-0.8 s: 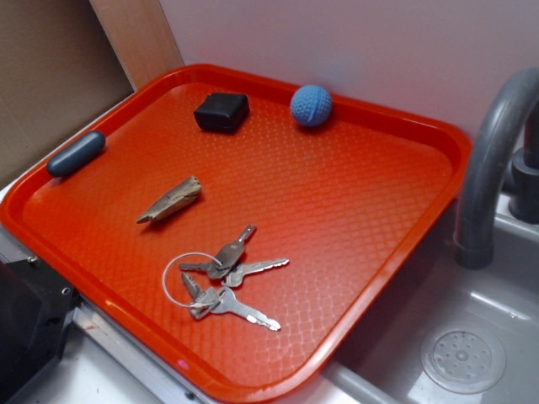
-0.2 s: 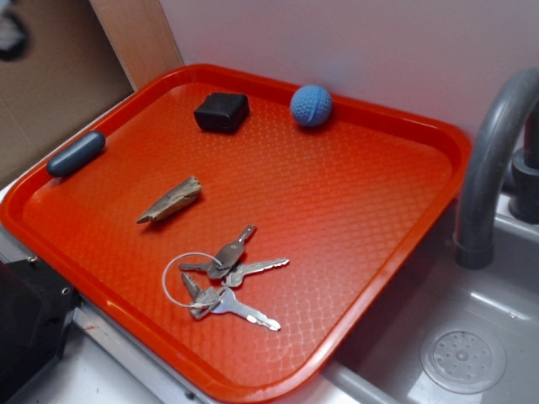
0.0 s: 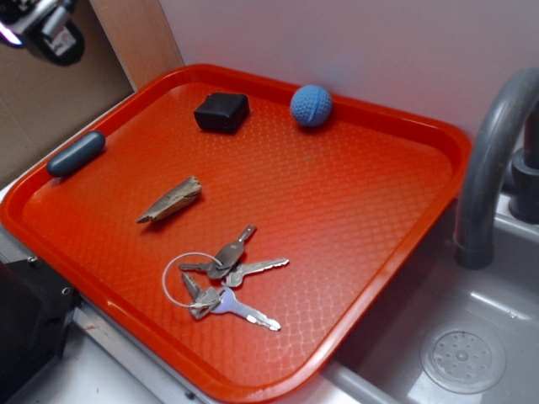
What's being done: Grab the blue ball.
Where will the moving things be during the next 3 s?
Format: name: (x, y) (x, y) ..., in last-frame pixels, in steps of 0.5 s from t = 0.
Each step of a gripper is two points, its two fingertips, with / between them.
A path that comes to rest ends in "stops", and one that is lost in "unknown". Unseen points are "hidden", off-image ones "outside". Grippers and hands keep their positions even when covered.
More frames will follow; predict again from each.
blue dimpled ball: (311, 106) (311, 106) (311, 106) (311, 106) (301, 105) (289, 104) (282, 104)
robot's right gripper: (38, 22)/(78, 32) (51, 23)/(92, 32) (153, 35)/(198, 48) (250, 75)/(295, 93) (295, 87)/(336, 103) (303, 101)/(333, 114) (245, 58)/(273, 65)

